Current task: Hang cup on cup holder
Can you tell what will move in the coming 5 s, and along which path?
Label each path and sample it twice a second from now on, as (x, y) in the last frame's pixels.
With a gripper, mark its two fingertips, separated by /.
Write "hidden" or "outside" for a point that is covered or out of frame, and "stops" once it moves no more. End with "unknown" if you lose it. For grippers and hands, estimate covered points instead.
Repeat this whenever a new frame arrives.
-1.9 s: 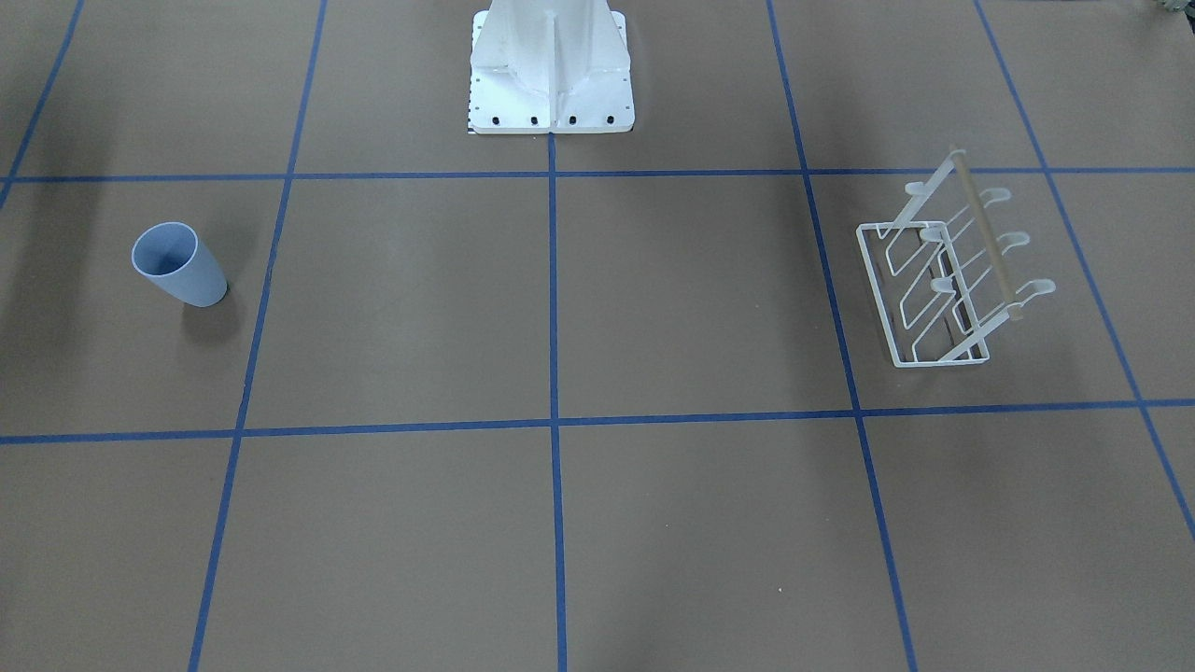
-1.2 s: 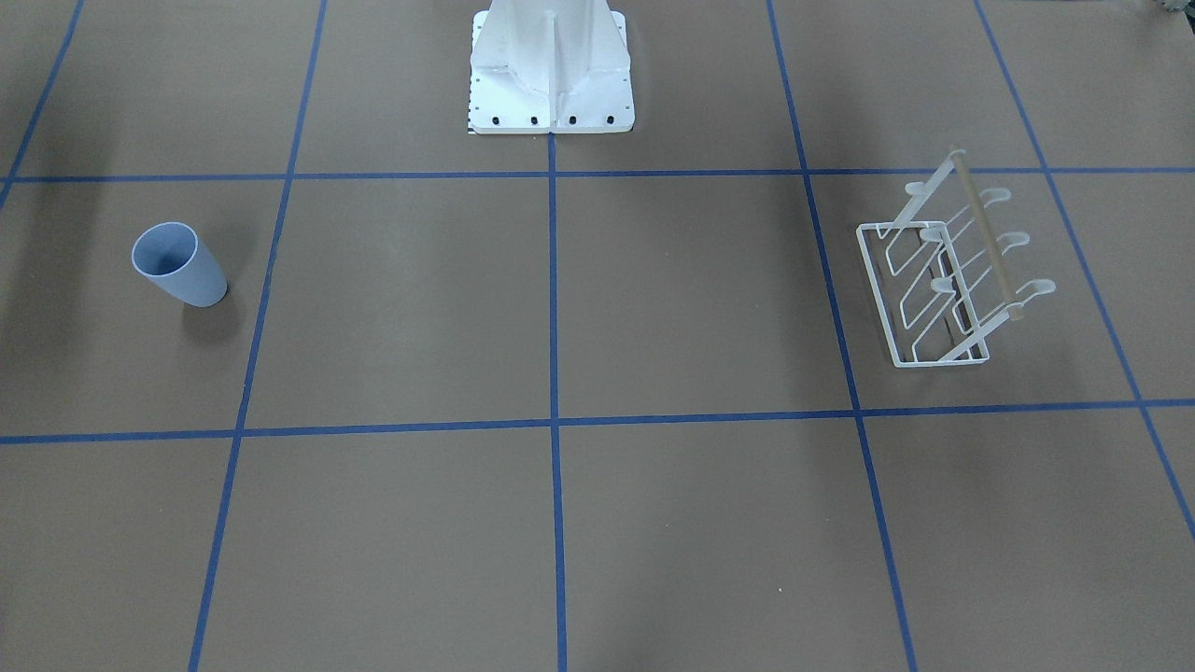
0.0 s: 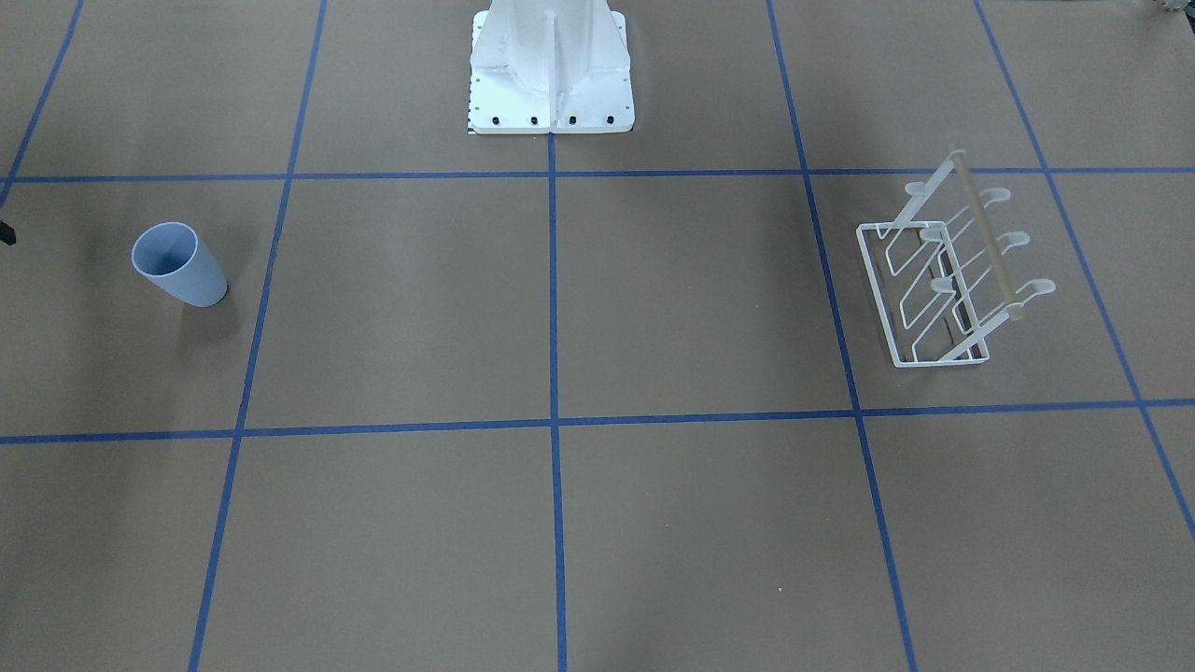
light blue cup: (179, 263) (179, 263) (179, 263) (181, 266) (184, 271) (225, 276) (294, 283) (369, 227) (448, 135) (524, 52) (551, 32)
left gripper: outside outside (155, 248)/(110, 280) (153, 252)/(118, 279) (149, 260)/(132, 277) (184, 267)/(175, 280) (249, 274)/(238, 287) (318, 226)/(313, 239) (388, 148)/(394, 161) (477, 85)/(476, 91) (509, 67)/(507, 73)
right gripper: outside outside outside outside outside outside outside outside (907, 108)/(948, 175) (774, 43)/(801, 111) (728, 23)/(748, 84)

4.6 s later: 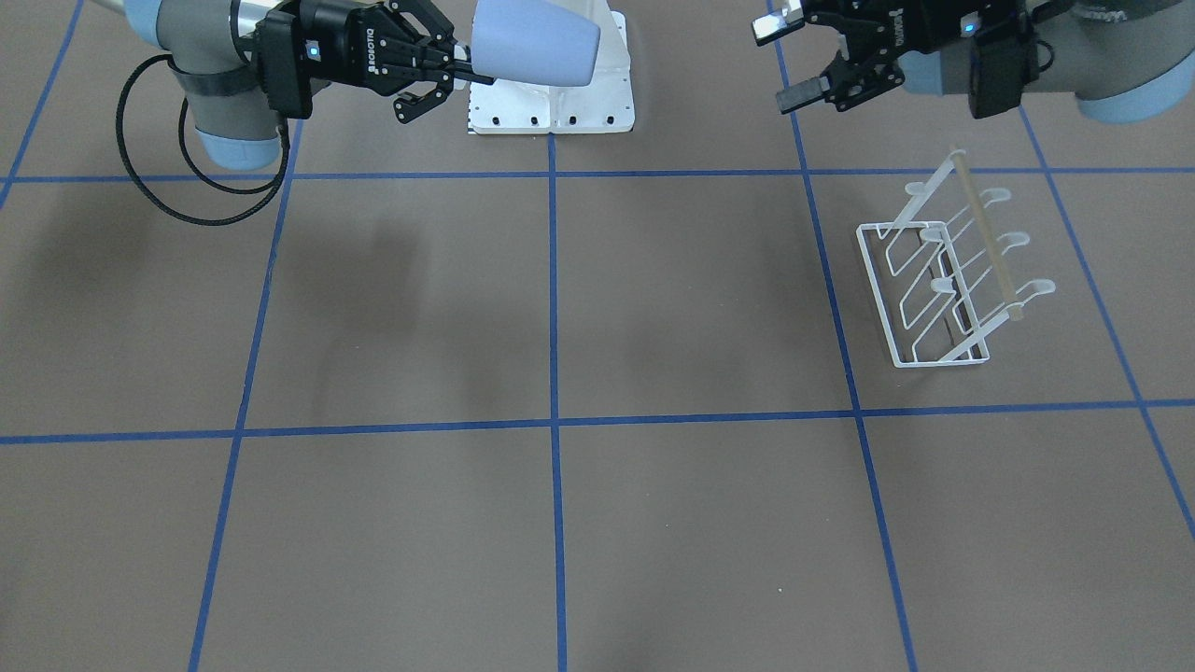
light blue cup: (534, 41) (554, 30) (573, 20) (592, 12) (606, 17) (614, 18) (617, 16) (625, 19) (692, 72) (759, 124) (814, 170)
left gripper: (489, 77)/(487, 82) (512, 66)/(510, 71) (535, 55)/(533, 61) (555, 48)/(554, 53) (567, 52)/(566, 58) (554, 47)/(559, 66) (524, 34)/(537, 76) (489, 31)/(507, 94) (396, 139)/(381, 191) (303, 247)/(255, 289) (162, 309)/(117, 338)
right gripper: (756, 34)/(780, 103) (723, 21)/(743, 81) (690, 9)/(705, 60) (664, 0)/(674, 42) (659, 0)/(668, 39) (658, 0)/(666, 37) (660, 0)/(668, 36) (666, 3)/(676, 39) (722, 45)/(749, 81) (778, 86)/(822, 123) (824, 128)/(879, 159)

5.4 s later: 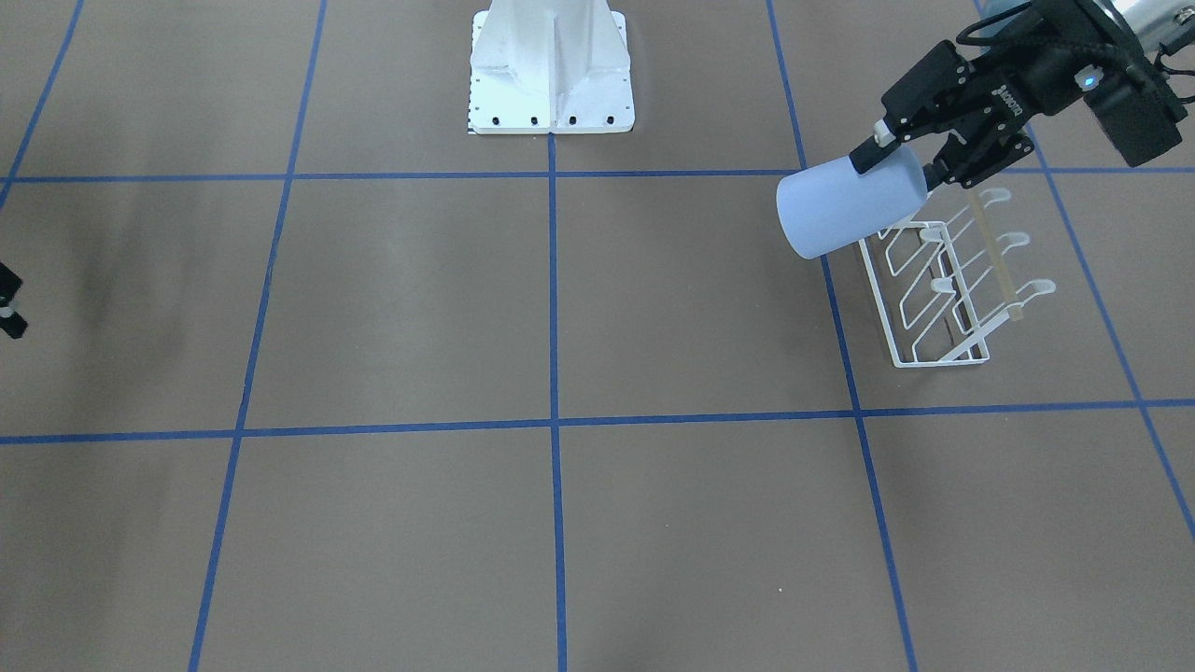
light blue cup: (851, 202) (901, 208) (951, 215) (965, 229) (968, 245) (960, 261) (953, 277) (946, 291) (939, 305) (933, 317) (929, 317)
right gripper: (855, 162)/(915, 185) (894, 176)/(962, 191) (933, 189)/(1009, 197) (945, 206)/(1021, 213) (948, 224)/(1022, 232) (940, 241)/(1012, 248) (932, 257)/(1003, 264) (926, 272)/(994, 280) (920, 287)/(986, 295) (925, 298)/(988, 306) (997, 282)/(1058, 289)

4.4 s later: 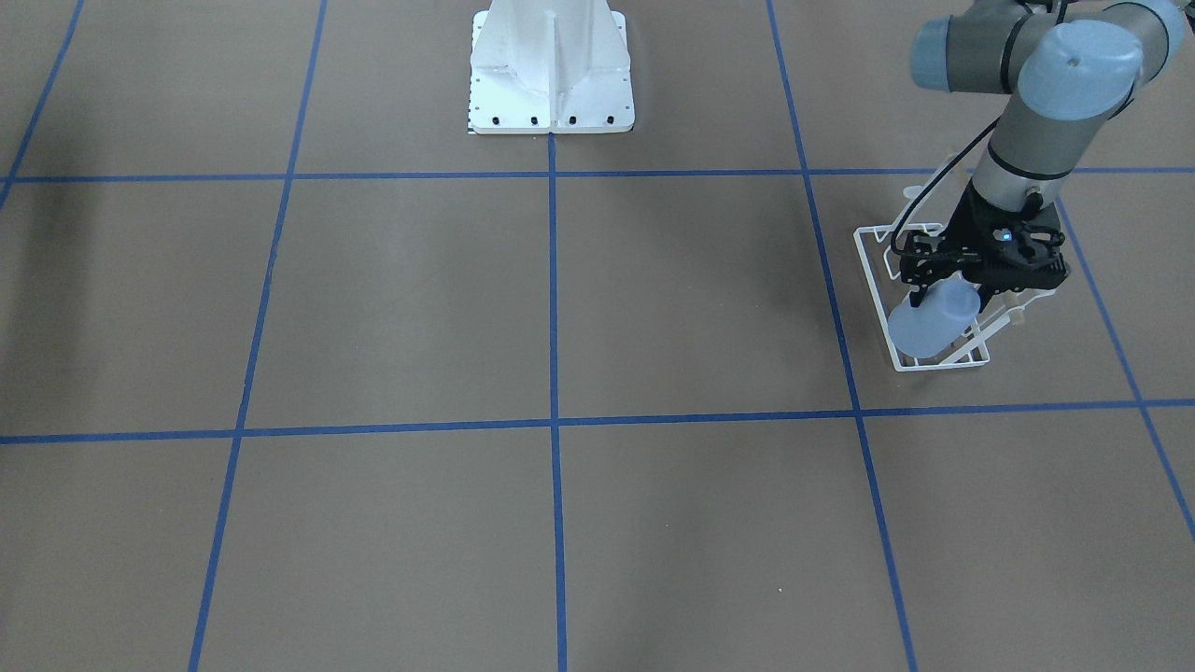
right gripper: (915, 301)/(978, 308) (987, 285)/(1048, 291) (1058, 269)/(1118, 275) (1130, 253)/(1188, 258) outside outside outside outside outside outside outside

